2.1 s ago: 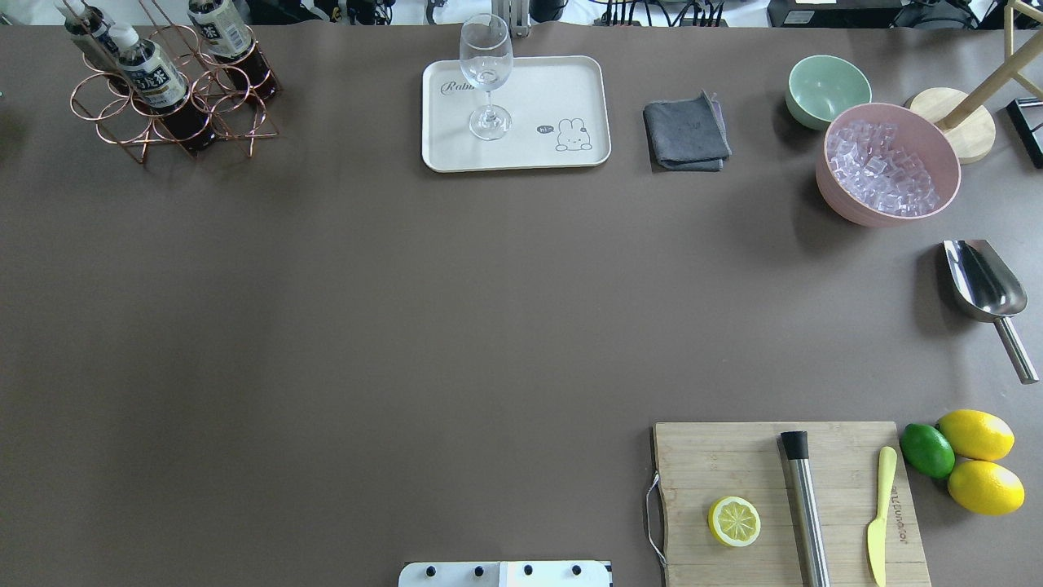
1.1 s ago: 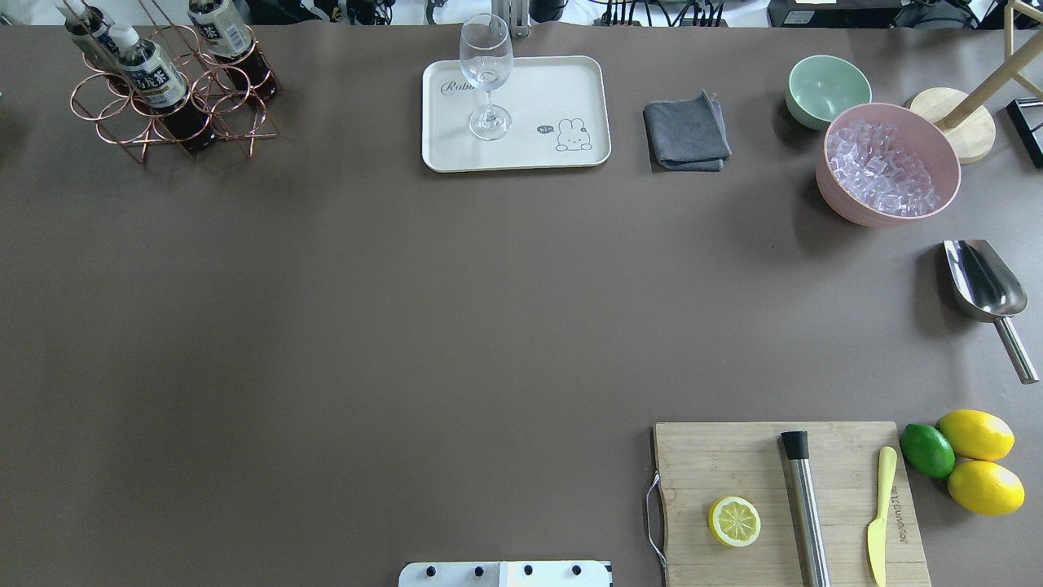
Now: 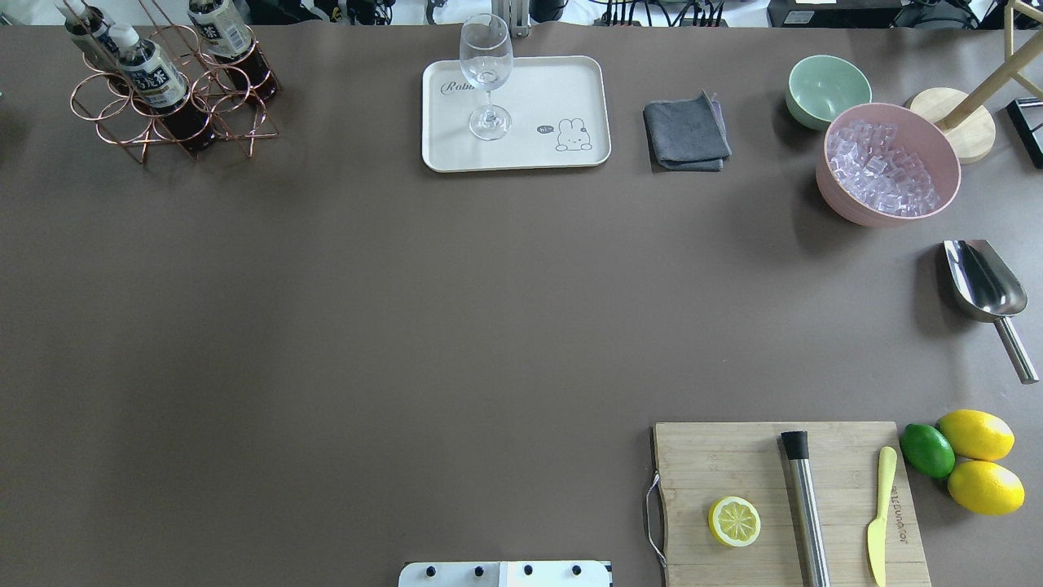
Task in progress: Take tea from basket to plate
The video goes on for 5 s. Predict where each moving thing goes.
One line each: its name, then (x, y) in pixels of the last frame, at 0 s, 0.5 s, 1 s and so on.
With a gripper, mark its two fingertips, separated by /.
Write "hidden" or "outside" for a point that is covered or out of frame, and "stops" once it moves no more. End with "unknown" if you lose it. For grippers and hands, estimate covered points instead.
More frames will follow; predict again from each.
robot's left gripper: outside outside outside outside outside outside outside outside outside/(12, 39) outside outside

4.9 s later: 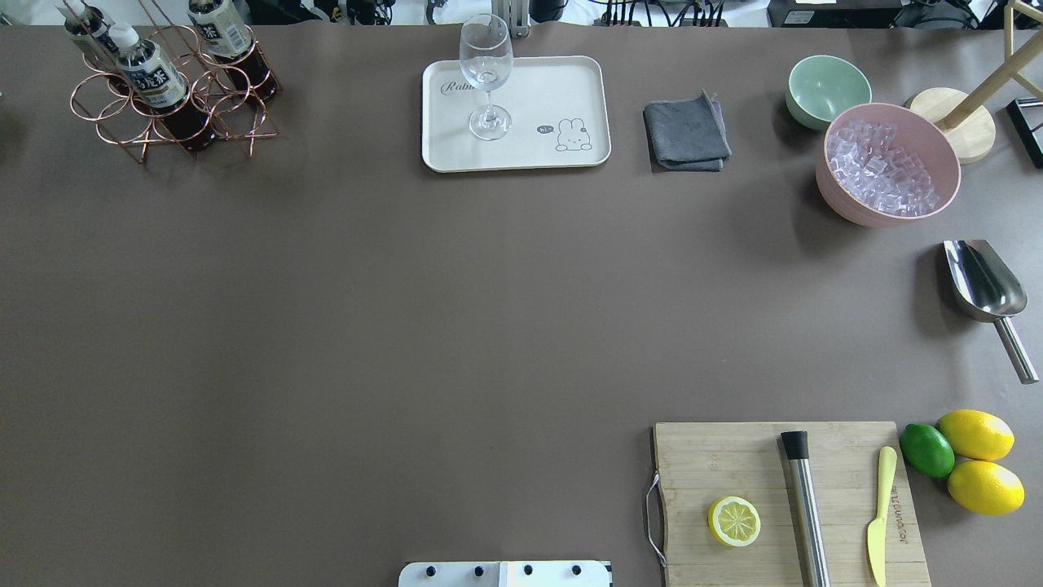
copper wire basket: (171, 88) (171, 88) (171, 88) (170, 87) (166, 81) (160, 71) (131, 108) (92, 168) (194, 214) (328, 256) (426, 293)
tea bottle with white cap: (231, 41) (231, 41) (231, 41) (230, 40) (230, 36) (230, 30) (208, 54) (154, 115) (256, 161) (393, 203) (493, 238)
tea bottle with white cap: (163, 88) (163, 88) (163, 88) (164, 86) (161, 79) (154, 69) (119, 108) (66, 180) (173, 230) (317, 274) (422, 313)
tea bottle with white cap: (103, 51) (103, 51) (103, 51) (102, 50) (99, 45) (95, 38) (54, 65) (11, 144) (117, 188) (255, 223) (359, 253)
robot's left gripper: outside outside outside outside outside outside outside outside (102, 97)/(101, 116) (303, 156)/(303, 176) (424, 230)/(425, 250)

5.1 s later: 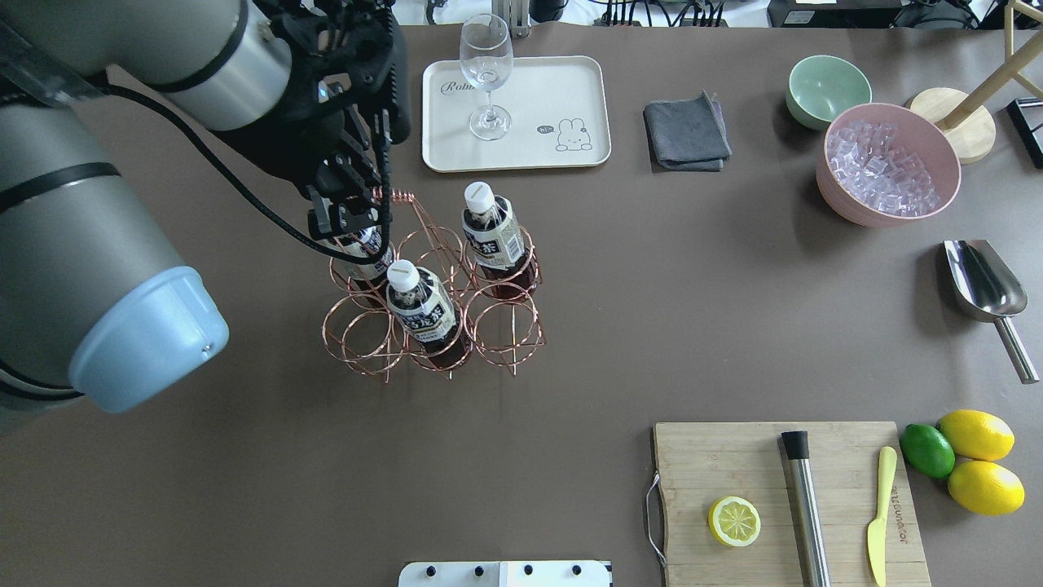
copper wire basket: (432, 297) (485, 358) (487, 360) (487, 360) (487, 357) stops
tea bottle with white cap: (499, 241) (550, 306) (552, 308) (551, 306) (549, 303) (547, 299) (546, 298) (546, 298) (546, 299) (548, 300) (555, 280)
tea bottle with white cap: (427, 316) (483, 379) (486, 383) (486, 383) (484, 380) stops
tea bottle with white cap: (365, 256) (406, 316) stops
robot's left gripper: (434, 236)/(435, 257) (475, 273)/(476, 294) (478, 274)/(479, 295) (474, 274)/(475, 295) (465, 262)/(466, 283) stops
robot's right gripper: outside outside (977, 183)/(1040, 187) (800, 182)/(864, 201) (652, 171)/(719, 200) (549, 178)/(615, 206) (512, 218)/(576, 244) (513, 239)/(570, 261) (520, 266)/(561, 281) (529, 270)/(555, 280) (544, 257)/(572, 269)

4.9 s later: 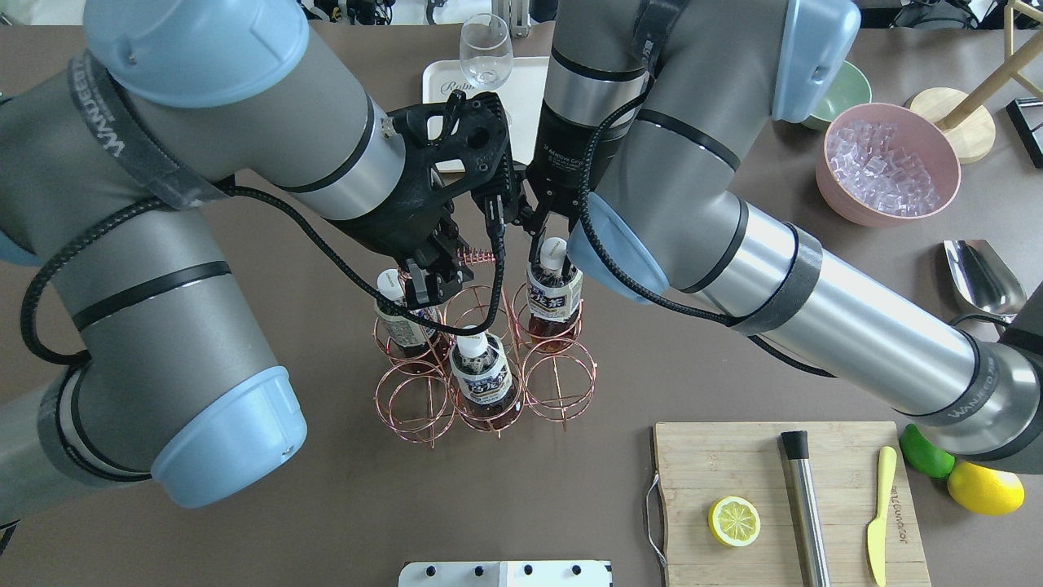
copper wire basket: (486, 352) (483, 339) (480, 325) (463, 303) (421, 264) (278, 167) (162, 107) (147, 93) (133, 84) (131, 76) (163, 59)
tea bottle with white cap: (554, 292) (562, 213) (570, 134) (579, 79) (592, 71) (581, 66) (575, 72) (573, 76) stops
tea bottle with white cap: (484, 375) (480, 362) (477, 349) (458, 327) (411, 286) (279, 190) (173, 129) (147, 111) (124, 97) (115, 84) (142, 66)
tea bottle with white cap: (404, 316) (405, 302) (405, 288) (386, 269) (329, 240) (181, 160) (67, 99) (52, 73) (48, 55) (63, 43) (104, 30)
robot's left gripper: (464, 259)/(466, 280) (462, 259)/(464, 280) (454, 247)/(456, 267) (420, 206)/(422, 226) (350, 137)/(354, 158) (142, 33)/(150, 52) outside/(69, 13) outside outside outside outside
robot's right gripper: (538, 262)/(566, 273) (563, 207)/(593, 221) (576, 86)/(606, 99) (579, 32)/(604, 42) (597, 37)/(620, 43) (573, 38)/(596, 40) (571, 44)/(594, 44) (561, 45)/(590, 44) (566, 37)/(616, 33) (674, 100)/(732, 94) (861, 161)/(922, 152)

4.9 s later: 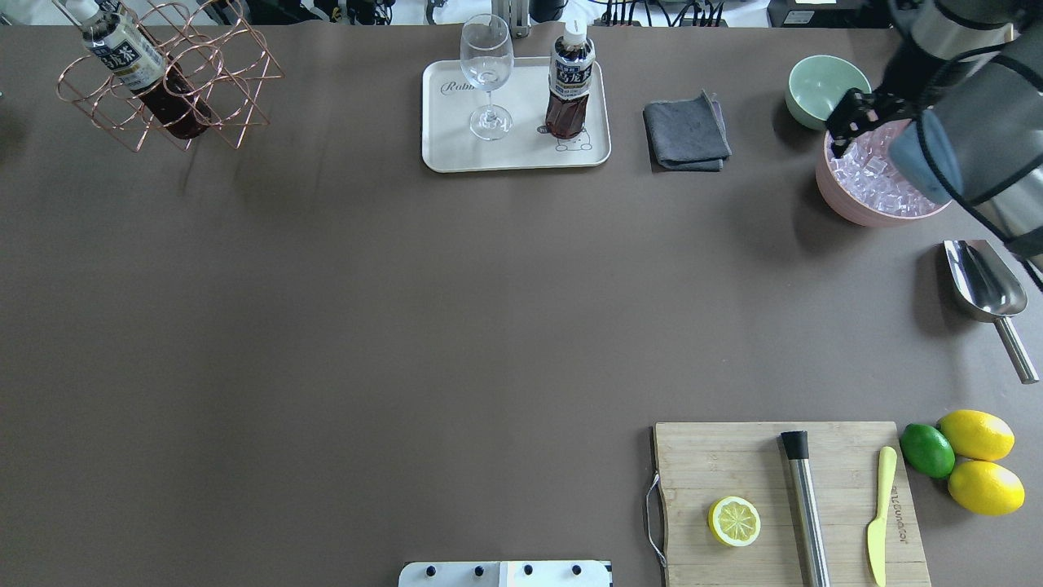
copper wire basket: (165, 60) (152, 51) (145, 65) (157, 74) (170, 76) (175, 78) (181, 82) stops
tea bottle with white cap: (143, 69) (134, 50) (129, 68) (138, 78) (150, 81) (156, 82) (163, 84) stops
tea bottle with white cap: (103, 33) (110, 17) (95, 29) (98, 35) (108, 38) (113, 39) (117, 40) stops
robot's right gripper: (825, 155)/(886, 146) (1041, 202)/outside outside outside outside outside outside outside outside stops

